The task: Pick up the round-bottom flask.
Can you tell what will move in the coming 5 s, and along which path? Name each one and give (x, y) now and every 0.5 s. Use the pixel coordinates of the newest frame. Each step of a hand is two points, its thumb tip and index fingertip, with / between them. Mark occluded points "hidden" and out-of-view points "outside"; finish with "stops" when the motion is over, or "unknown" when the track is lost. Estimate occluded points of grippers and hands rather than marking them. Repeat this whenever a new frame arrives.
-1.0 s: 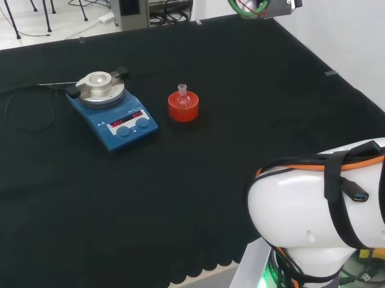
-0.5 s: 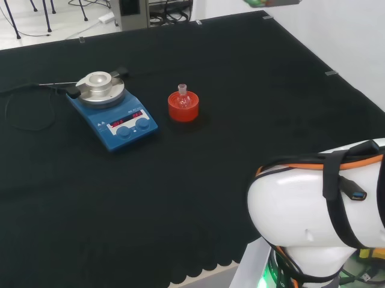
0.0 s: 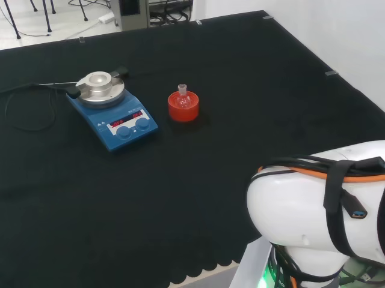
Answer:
white and black robot hand: outside outside outside outside outside (194, 42)/(206, 16) (192, 52)/(203, 29) (190, 69)/(197, 50) (189, 74)/(196, 56) (189, 82)/(195, 64) (187, 87)/(192, 68)

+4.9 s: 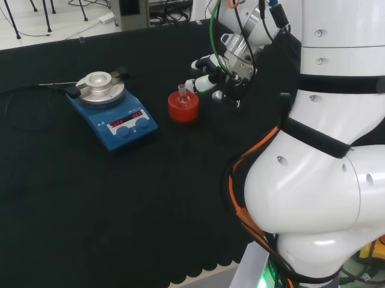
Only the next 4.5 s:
white and black robot hand: (188, 86)/(194, 67) (182, 91)/(188, 73) (181, 94)/(185, 79) (179, 95)/(183, 79) (181, 94)/(186, 79) (182, 94)/(187, 80) (182, 94)/(186, 82) (181, 94)/(184, 85) (179, 94)/(182, 86) (177, 94)/(180, 87)

